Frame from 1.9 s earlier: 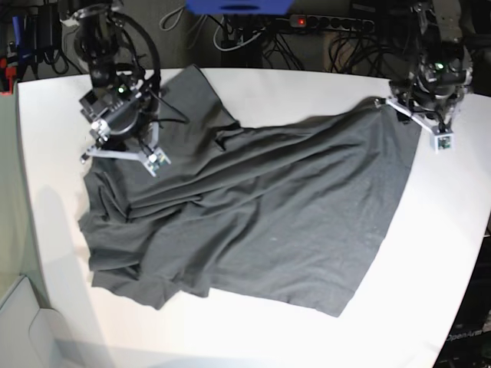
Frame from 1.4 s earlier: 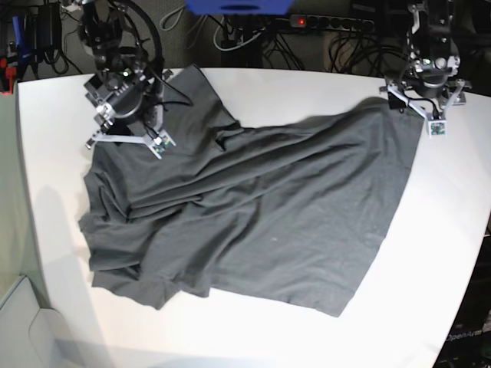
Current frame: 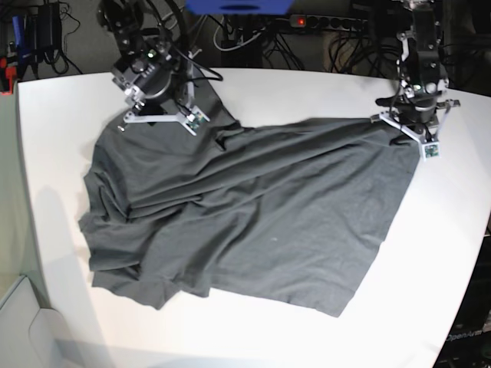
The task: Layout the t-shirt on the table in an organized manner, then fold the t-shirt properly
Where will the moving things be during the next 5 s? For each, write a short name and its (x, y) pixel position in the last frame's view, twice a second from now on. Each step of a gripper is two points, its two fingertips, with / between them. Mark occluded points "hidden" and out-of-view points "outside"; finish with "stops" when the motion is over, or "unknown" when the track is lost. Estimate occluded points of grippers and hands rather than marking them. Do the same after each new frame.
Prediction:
dark grey t-shirt: (249, 205) (249, 205) (252, 203) (258, 203) (257, 207) (245, 226) (236, 237) (239, 238) stops
robot's left gripper: (412, 129)/(410, 130) (412, 128)/(411, 128) (428, 126)/(426, 126) (438, 130)/(437, 130) (432, 118)/(431, 118) (431, 217)/(429, 217) (430, 300)/(428, 301) (440, 251)/(438, 251) (445, 229)/(444, 229) (443, 219)/(441, 220) (452, 197)/(451, 197)
robot's right gripper: (179, 95)/(165, 109) (177, 99)/(163, 112) (178, 103)/(177, 104) (154, 133)/(152, 134) (115, 147)/(113, 148) (95, 249)/(94, 249) (65, 313)/(63, 313) (152, 218)/(138, 227) (169, 207)/(148, 222) (148, 223)/(147, 224) (103, 251)/(101, 252)

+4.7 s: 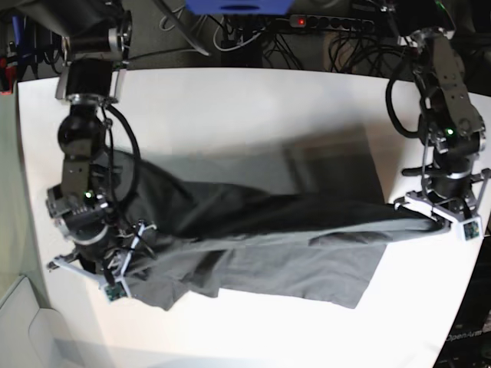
dark grey t-shirt: (243, 238) (243, 235) (245, 233) (256, 219) (303, 187) (339, 165) (339, 165) (338, 167) (335, 180) (314, 197) (301, 204)
robot's left gripper: (444, 220)/(443, 221) (454, 176)/(452, 177) (454, 189)/(453, 190) (477, 153)/(476, 154) outside outside outside (489, 125)/(489, 126) (430, 132)/(429, 132) (369, 141)/(368, 142) (373, 131)/(372, 131)
robot's right gripper: (118, 271)/(116, 271) (93, 235)/(90, 236) (90, 238)/(88, 239) (62, 198)/(60, 198) outside (81, 144)/(80, 144) (235, 134)/(234, 135) (242, 148)/(241, 149) (216, 188)/(215, 188) (151, 261)/(150, 261) (219, 222)/(202, 231)

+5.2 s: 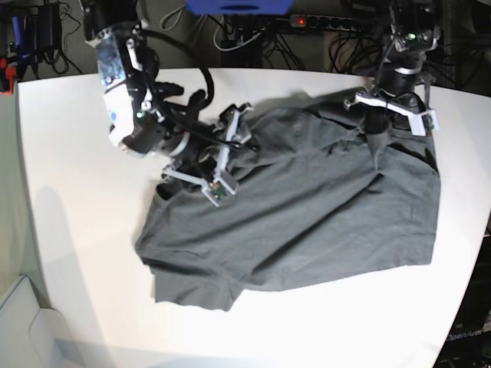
dark grey t-shirt: (301, 204) (301, 204) (301, 204) (301, 202) (297, 206) (293, 211) (287, 212) (272, 199) (260, 200) (257, 233) (257, 231)
robot's left gripper: (381, 129)/(380, 130) (415, 125)/(414, 126) (415, 127)/(414, 128) (416, 130)/(415, 131) (439, 131)/(437, 131) outside outside outside outside (480, 280)/(479, 281) outside
robot's right gripper: (256, 150)/(228, 172) (230, 139)/(201, 154) (232, 136)/(204, 149) (250, 138)/(240, 143) (220, 152)/(219, 153) (139, 208)/(137, 208) (111, 231)/(110, 232) (55, 215)/(53, 216) (32, 220)/(31, 220) (84, 332)/(83, 332) outside

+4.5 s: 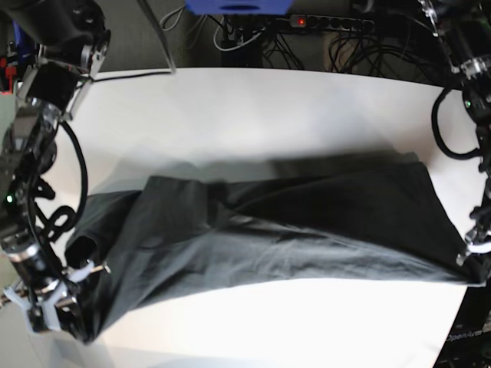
dark grey t-shirt: (257, 233) (257, 231) (257, 230) (254, 219) (246, 207) (244, 231) (249, 288) (229, 331) (226, 315) (261, 250) (260, 236)
robot's left gripper: (480, 280)/(479, 281) outside (461, 326)/(460, 327) (469, 228)/(468, 229) (480, 213)/(479, 214) (449, 292)/(448, 293) outside outside outside (443, 237)/(442, 237) (429, 166)/(428, 166)
robot's right gripper: (84, 332)/(83, 332) outside (81, 312)/(79, 313) (69, 213)/(68, 213) (62, 188)/(61, 189) (61, 279)/(60, 279) (86, 363)/(85, 364) outside (56, 324)/(55, 325) (90, 231)/(88, 232) (65, 223)/(64, 224)

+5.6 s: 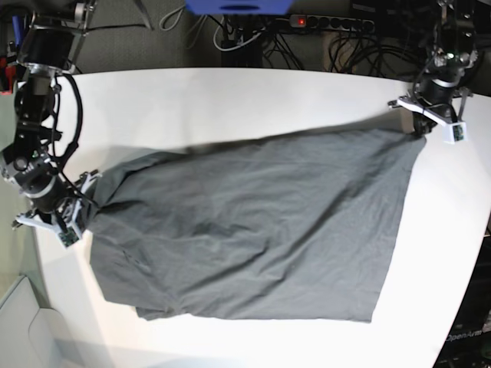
dark grey t-shirt: (257, 229) (256, 228) (254, 228) (252, 227) (250, 227) (244, 226) (247, 232) (253, 239) stops
robot's left gripper: (420, 134)/(419, 134) (424, 119)/(397, 123) (460, 200)/(432, 208) (406, 205)/(380, 212) (401, 198)/(374, 203) (402, 198)/(376, 203) (403, 198)/(376, 203) (403, 195)/(376, 200) (405, 191)/(378, 196) stops
robot's right gripper: (78, 226)/(77, 227) (75, 218)/(49, 231) (85, 180)/(57, 193) (141, 154)/(116, 172) (147, 158)/(132, 168) (120, 170)/(118, 171) (119, 148)/(118, 150) (156, 228)/(154, 229) (167, 183)/(141, 213) (176, 156)/(152, 185) (175, 169)/(156, 187)

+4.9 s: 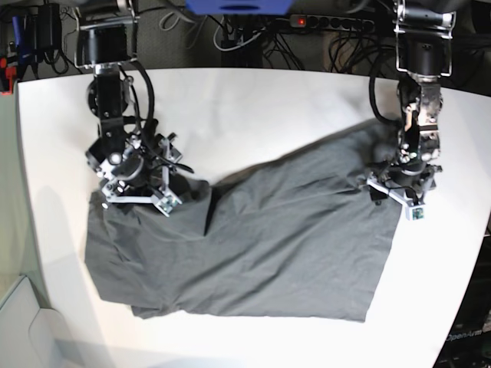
dark grey t-shirt: (255, 241) (260, 241) (265, 240) (269, 236) (272, 232) (272, 232) (272, 232) (271, 227) (263, 217) (262, 211) (262, 205)
robot's left gripper: (405, 191)/(379, 196) (405, 191)/(379, 196) (406, 185)/(379, 190) (411, 179)/(385, 183) (419, 176)/(392, 182) (419, 177)/(393, 183) (419, 176)/(393, 182) (419, 177)/(392, 183) (418, 179)/(392, 184) (425, 178)/(398, 184) (439, 199)/(412, 203)
robot's right gripper: (172, 169)/(147, 194) (126, 178)/(125, 179) (113, 280)/(112, 281) (164, 261)/(154, 274) (181, 201)/(163, 227) (187, 184)/(170, 209) (182, 201)/(180, 205) (163, 187)/(161, 190) (192, 99)/(191, 102) (196, 58)/(195, 61) (190, 65)/(188, 68)

